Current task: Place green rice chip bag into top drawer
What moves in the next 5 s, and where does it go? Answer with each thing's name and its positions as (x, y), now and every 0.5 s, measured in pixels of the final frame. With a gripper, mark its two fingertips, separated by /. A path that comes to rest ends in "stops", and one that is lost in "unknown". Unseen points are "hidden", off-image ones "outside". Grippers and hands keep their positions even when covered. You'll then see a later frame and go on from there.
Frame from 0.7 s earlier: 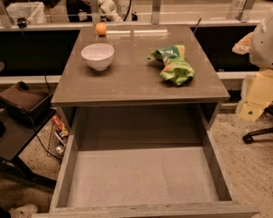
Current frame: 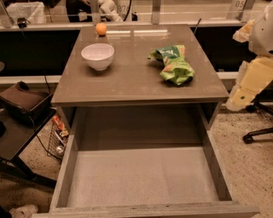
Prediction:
green rice chip bag: (173, 64) (173, 64) (173, 64) (173, 64) (173, 64) (173, 64) (171, 65) (169, 65) (166, 66) stops
robot gripper with yellow fingers: (234, 109)/(229, 103) (222, 93)/(218, 88) (210, 78)/(207, 73) (196, 70)/(194, 64) (178, 74)/(180, 65) (160, 78)/(165, 66) (154, 79)/(162, 65) (155, 77)/(162, 65) (157, 74)/(161, 67) (158, 72)/(160, 68) (158, 72)/(160, 68)

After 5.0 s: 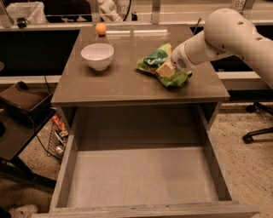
green rice chip bag: (165, 66) (175, 67) (191, 72) (211, 79) (230, 85) (215, 102) (185, 130) (154, 156) (140, 166) (133, 170) (135, 177)
robot gripper with yellow fingers: (158, 72)/(160, 68) (170, 70)/(173, 65) (189, 73)/(192, 66) (211, 79)/(214, 69) (233, 84)/(237, 72) (219, 104)/(223, 90) (191, 135)/(193, 121) (160, 163)/(161, 149) (145, 173)/(147, 159) (138, 177)/(140, 164) (136, 184)/(139, 162)

